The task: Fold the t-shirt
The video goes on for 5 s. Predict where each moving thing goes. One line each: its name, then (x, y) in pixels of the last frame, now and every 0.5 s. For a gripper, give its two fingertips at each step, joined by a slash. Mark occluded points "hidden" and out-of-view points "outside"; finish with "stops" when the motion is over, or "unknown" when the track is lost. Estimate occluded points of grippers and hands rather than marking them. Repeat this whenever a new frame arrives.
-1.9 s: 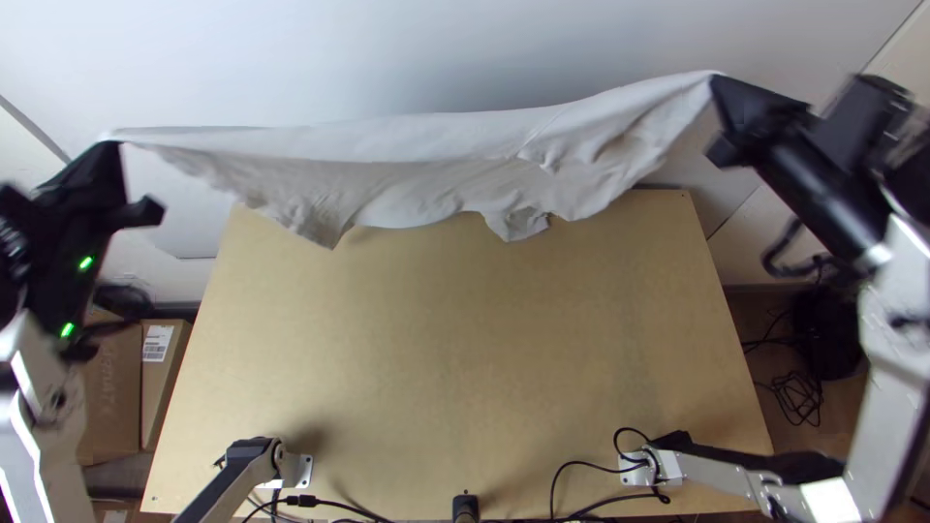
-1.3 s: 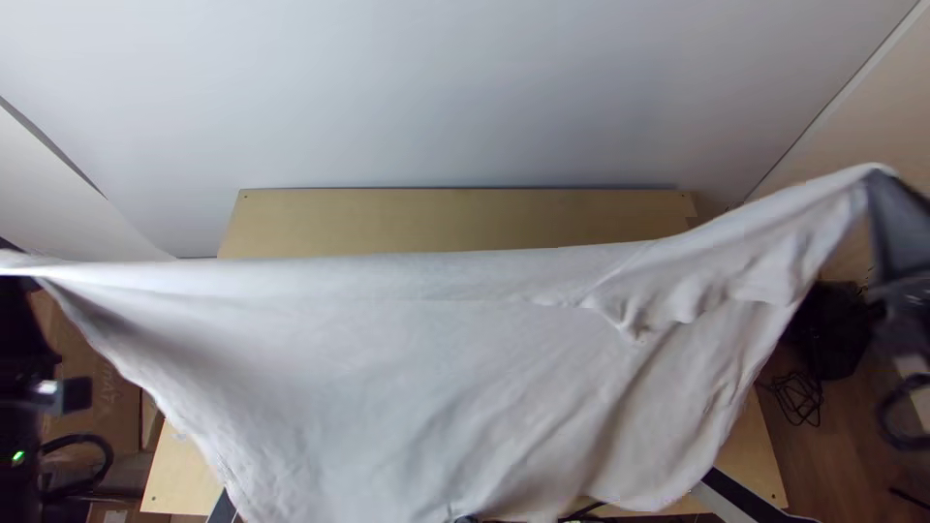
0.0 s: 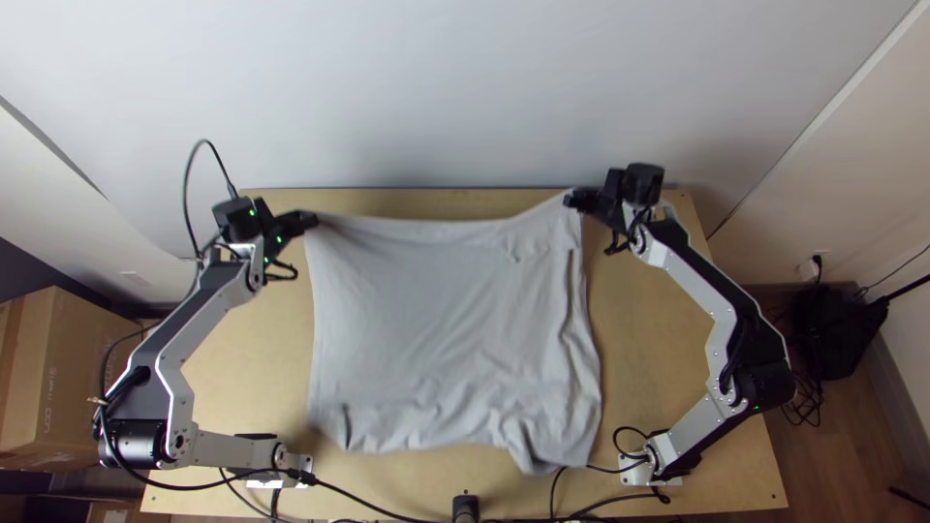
light gray t-shirt: (458, 331) (443, 215) (472, 282) (450, 337) (436, 211) (443, 87) (461, 311) (465, 385) (465, 369) (463, 324) (461, 301)
robot's left gripper: (283, 217)/(318, 206) (219, 119)/(219, 119) (15, 229)/(15, 229) (14, 221)/(21, 219) (68, 78)/(119, 54) (4, 43)/(4, 43) outside (221, 249)/(255, 238) (295, 251)/(322, 239) (301, 202)/(326, 191) (324, 190)/(324, 190)
robot's right gripper: (576, 189)/(576, 189) (640, 113)/(646, 113) (837, 191)/(837, 191) (879, 161)/(921, 141) (736, 12)/(736, 12) outside outside (637, 173)/(672, 178) (577, 227)/(580, 228) (570, 187)/(574, 189) (562, 182)/(565, 183)

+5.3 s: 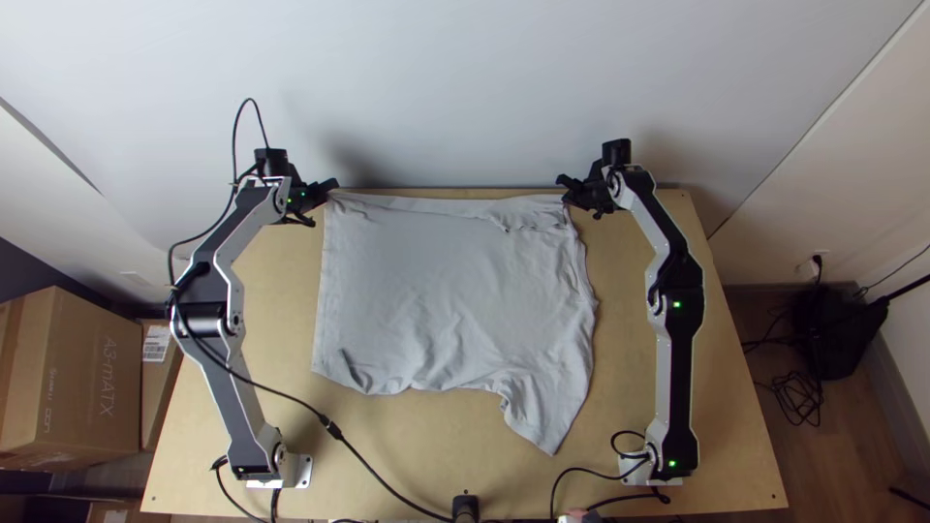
robot's left gripper: (327, 192)/(327, 192) (324, 212)/(324, 212) (295, 240)/(321, 229) (295, 257)/(321, 246) (282, 257)/(314, 245) (264, 262)/(300, 251) (264, 266)/(301, 257) (294, 335)/(329, 356) (306, 350)/(338, 371) (315, 347)/(346, 367) (317, 347)/(348, 366)
robot's right gripper: (552, 188)/(578, 202) (563, 183)/(592, 198) (565, 215)/(595, 228) (562, 241)/(592, 254) (583, 262)/(615, 279) (579, 362)/(617, 380) (564, 390)/(602, 401) (554, 387)/(591, 396) stops

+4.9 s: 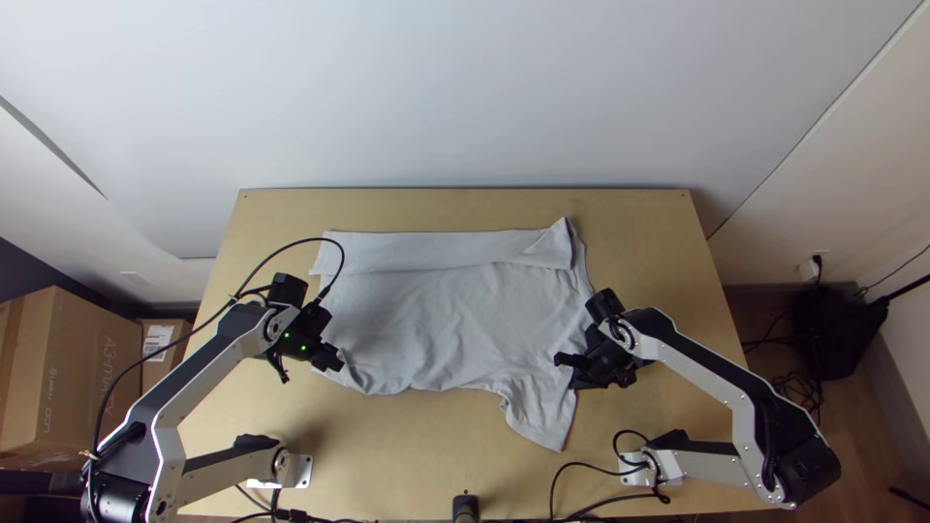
light gray t-shirt: (461, 318) (461, 317) (461, 317) (460, 312) (459, 302) (457, 289) (455, 276) (453, 268) stops
robot's left gripper: (316, 347)/(346, 366) (325, 351)/(354, 371) (315, 353)/(346, 373) (297, 360)/(330, 379) (288, 338)/(323, 352) (284, 294)/(318, 306) (298, 258)/(331, 269) (308, 234)/(339, 243) (312, 231)/(344, 237) (296, 243)/(323, 239) (305, 264)/(327, 254)
robot's right gripper: (551, 381)/(588, 390) (551, 381)/(588, 390) (552, 373)/(588, 382) (570, 358)/(606, 368) (568, 329)/(604, 337) (564, 299)/(600, 307) (555, 257)/(590, 264) (550, 234)/(582, 241) (558, 216)/(589, 224) (587, 179)/(606, 204) (591, 172)/(596, 204)

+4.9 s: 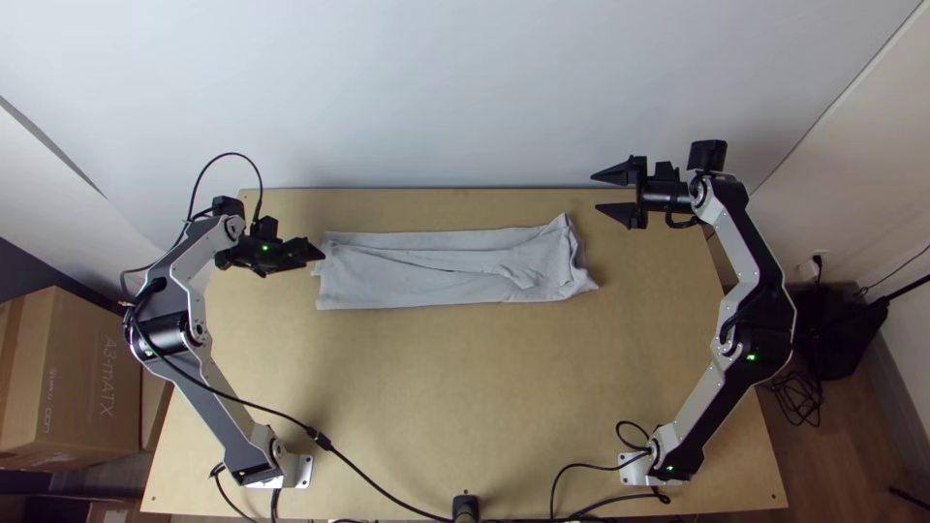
light gray t-shirt: (453, 266) (453, 266) (458, 266) (359, 279) (364, 276) (369, 273) (382, 271) (393, 269) (400, 268) stops
robot's left gripper: (305, 263)/(327, 255) (321, 265)/(342, 256) (346, 273)/(368, 265) (239, 292)/(266, 280) (193, 266)/(238, 269) (265, 227)/(309, 243) (356, 229)/(393, 251) (392, 235)/(426, 256) (435, 229)/(469, 250) (360, 179)/(408, 193) (264, 175)/(322, 180)
robot's right gripper: (590, 173)/(595, 205) (593, 169)/(597, 202) (592, 173)/(597, 206) (589, 188)/(596, 218) (573, 213)/(596, 233) (581, 223)/(607, 242) (586, 248)/(611, 267) (573, 283)/(600, 300) (552, 290)/(581, 302) (484, 260)/(513, 271) (452, 244)/(479, 256)

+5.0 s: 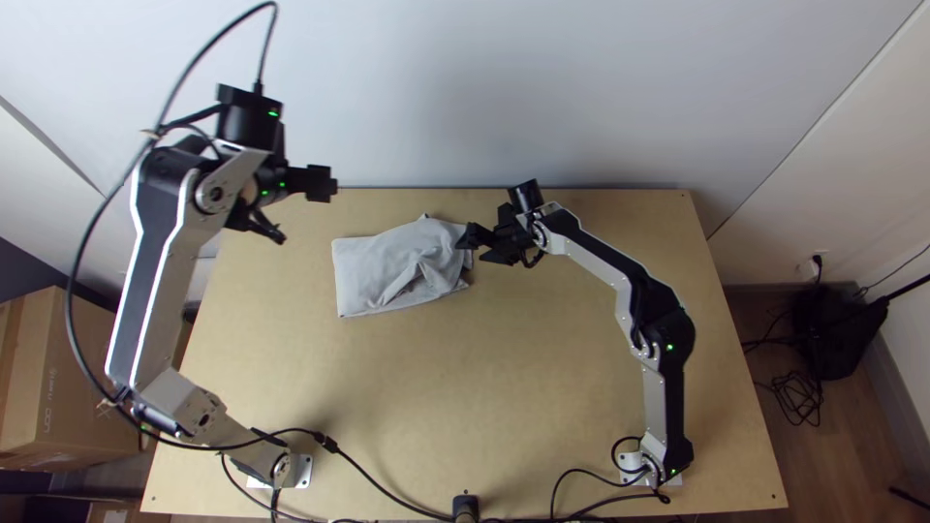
light gray t-shirt: (401, 267) (420, 264) (440, 260) (531, 244) (618, 235) (638, 235) (638, 235) (638, 235) (642, 234) (648, 239) (650, 243)
robot's left gripper: (264, 175)/(322, 180) (206, 175)/(269, 175) (195, 176)/(259, 174) (198, 173)/(261, 172) (212, 168)/(272, 167) (205, 168)/(265, 166) (190, 173)/(250, 169) (185, 173)/(245, 170) (180, 173)/(242, 169) (177, 172)/(239, 169) (170, 172)/(233, 168)
robot's right gripper: (452, 244)/(479, 256) (421, 249)/(447, 259) (434, 254)/(459, 265) (563, 231)/(582, 251) (673, 234)/(686, 262) (702, 243)/(712, 280) (660, 254)/(669, 292) (659, 250)/(670, 285) (675, 244)/(690, 278) (700, 248)/(717, 283) (692, 239)/(722, 265)

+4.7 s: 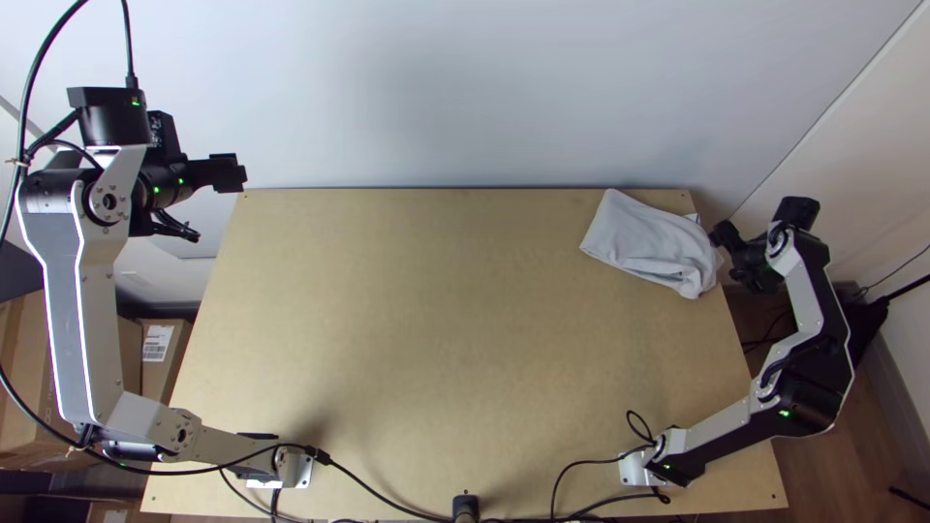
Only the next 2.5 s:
robot's left gripper: (174, 172)/(236, 169) (158, 173)/(222, 168) (130, 177)/(198, 167) (67, 228)/(146, 220) (133, 317)/(198, 303) (230, 317)/(280, 313)
robot's right gripper: (711, 240)/(736, 272) (692, 276)/(725, 299) (764, 158)/(816, 179) (900, 195)/outside (828, 330)/(905, 344) (683, 299)/(732, 310)

